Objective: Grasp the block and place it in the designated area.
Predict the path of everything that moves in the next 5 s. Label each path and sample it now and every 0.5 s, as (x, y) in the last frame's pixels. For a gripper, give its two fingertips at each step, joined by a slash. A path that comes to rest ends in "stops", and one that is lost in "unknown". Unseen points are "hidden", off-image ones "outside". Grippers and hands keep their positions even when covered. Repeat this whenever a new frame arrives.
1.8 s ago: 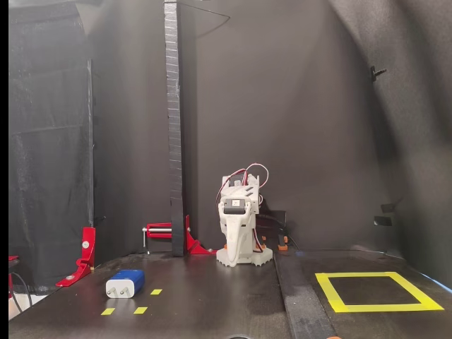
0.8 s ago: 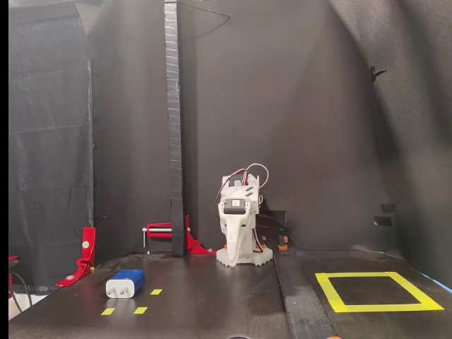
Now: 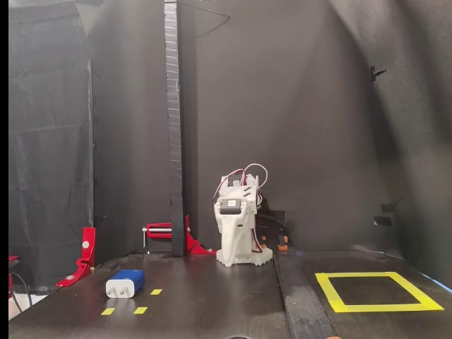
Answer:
white robot gripper: (228, 266)/(227, 263) (195, 261)/(193, 257) (162, 256)/(159, 251) (160, 256)/(157, 251) (150, 255)/(146, 251) (134, 253)/(130, 249) (118, 250)/(113, 248) (118, 248)/(115, 248) (117, 248)/(119, 248) (118, 248)/(124, 248) (121, 247)/(127, 246)

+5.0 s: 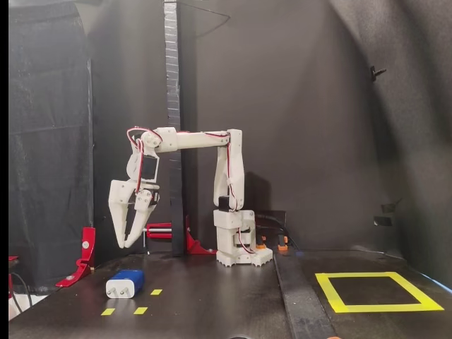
blue and white charger block: (125, 284) (125, 284) (125, 284) (125, 284) (125, 284) (125, 284) (123, 284) (127, 275) (133, 265) (136, 242) (145, 246)
white robot gripper: (121, 247)/(127, 246) (115, 246)/(155, 250) (112, 254)/(152, 259) (110, 266)/(149, 271) (111, 276)/(150, 279) (112, 285)/(151, 288) (110, 287)/(142, 291) (114, 279)/(145, 283) (120, 269)/(152, 271) (124, 246)/(156, 247) (133, 250)/(167, 251)

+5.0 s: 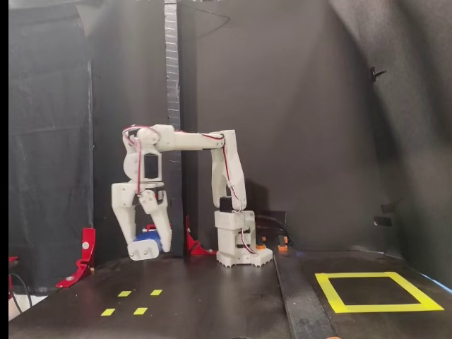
blue and white charger block: (145, 246) (190, 251) (286, 247) (343, 242) (356, 250) (357, 273) (358, 280) stops
white robot gripper: (133, 250)/(167, 251) (174, 257)/(213, 258) (267, 255)/(310, 253) (324, 248)/(362, 247) (337, 257)/(374, 257) (338, 278)/(374, 280) (339, 284)/(375, 286) (338, 287)/(382, 288) (336, 288)/(388, 288) (335, 281)/(390, 278) (334, 254)/(389, 245)

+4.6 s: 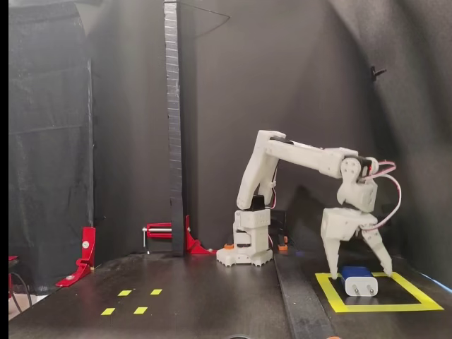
white robot gripper: (335, 279)/(390, 275) (334, 247)/(389, 237) (333, 241)/(387, 230) (336, 241)/(371, 235) (340, 242)/(354, 240) (342, 244)/(347, 243) (322, 250)/(327, 249) (288, 249)/(291, 249) (254, 244)/(255, 243) (226, 232)/(225, 230) (231, 230)/(230, 225)

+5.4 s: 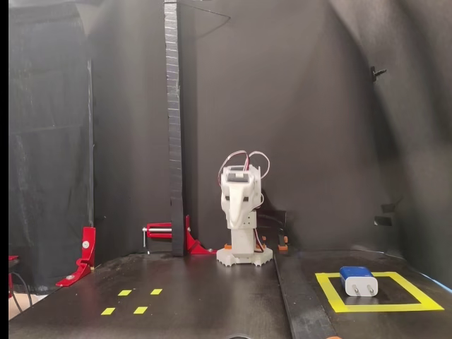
white robot gripper: (234, 227)/(234, 222) (235, 243)/(235, 238) (236, 258)/(235, 254) (236, 267)/(235, 264) stops

